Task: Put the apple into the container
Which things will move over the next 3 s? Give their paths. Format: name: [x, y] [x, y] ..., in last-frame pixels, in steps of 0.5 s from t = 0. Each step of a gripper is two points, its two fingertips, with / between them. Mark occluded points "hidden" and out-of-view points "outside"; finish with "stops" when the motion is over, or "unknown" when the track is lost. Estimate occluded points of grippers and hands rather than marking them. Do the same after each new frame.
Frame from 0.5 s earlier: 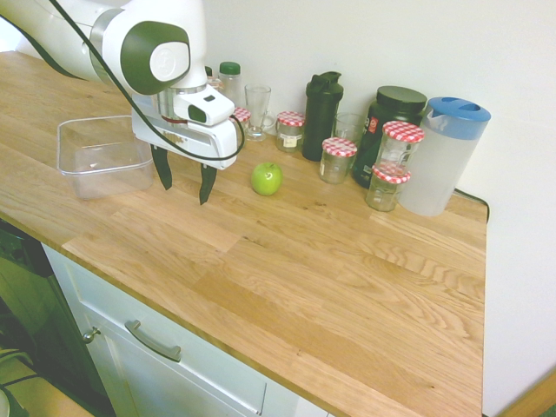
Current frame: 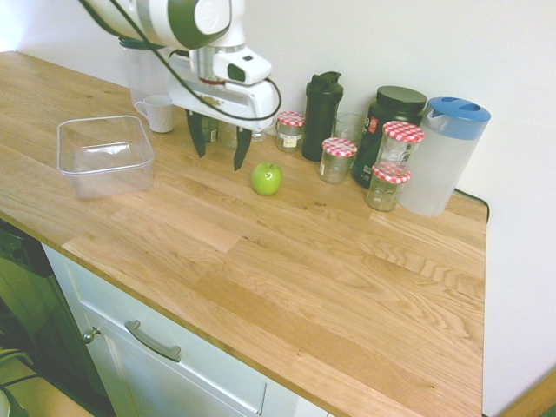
green apple: [266, 178] [266, 178] [266, 178] [263, 175] [225, 167] [169, 156] [114, 146]
robot gripper: [202, 156]/[236, 170] [224, 166]/[257, 178] [246, 176]/[279, 185] [249, 177]/[278, 183] [211, 170]/[240, 174] [155, 159]/[185, 163] [100, 149]/[131, 153]

